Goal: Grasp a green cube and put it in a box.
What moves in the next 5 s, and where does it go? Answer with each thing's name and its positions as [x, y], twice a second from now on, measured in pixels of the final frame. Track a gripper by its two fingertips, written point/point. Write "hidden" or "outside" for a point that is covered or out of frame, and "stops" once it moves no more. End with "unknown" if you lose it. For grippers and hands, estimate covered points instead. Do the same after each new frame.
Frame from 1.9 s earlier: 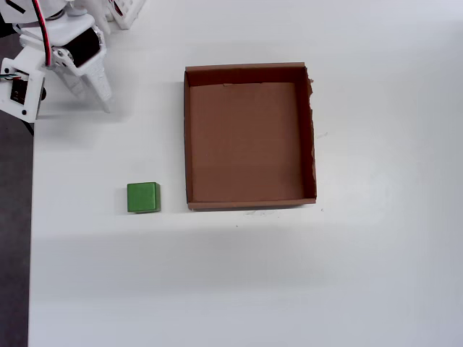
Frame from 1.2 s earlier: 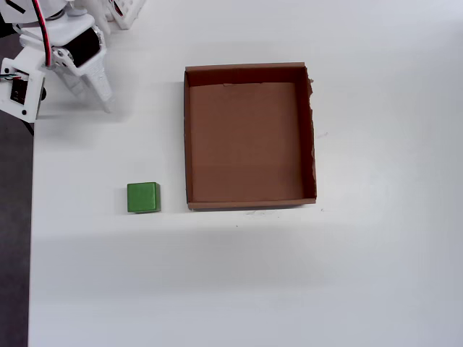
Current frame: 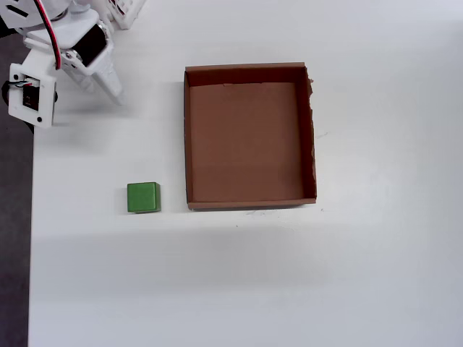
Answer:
green cube: [144, 197] [144, 197] [144, 197] [144, 197] [144, 197] [144, 197] [143, 198] [143, 199] [151, 185] [195, 146] hidden
gripper: [92, 93]/[97, 96] [94, 147]/[102, 150] [106, 184]/[118, 188] [127, 192]/[139, 194] [129, 190]/[141, 192] [129, 189]/[136, 191] [130, 188]/[135, 189] [130, 187]/[132, 188] [138, 186]/[138, 186] [175, 134]/[175, 134] [212, 134]/[212, 134]

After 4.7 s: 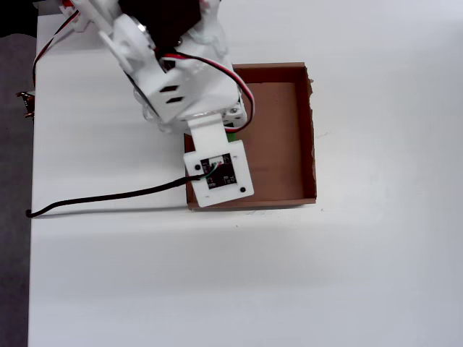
green cube: [220, 127] hidden hidden [241, 138] stops
gripper: [196, 131]/[196, 131] [215, 133]/[215, 133] [218, 134]/[221, 133] [159, 138]/[167, 139] [88, 85]/[93, 88] stops

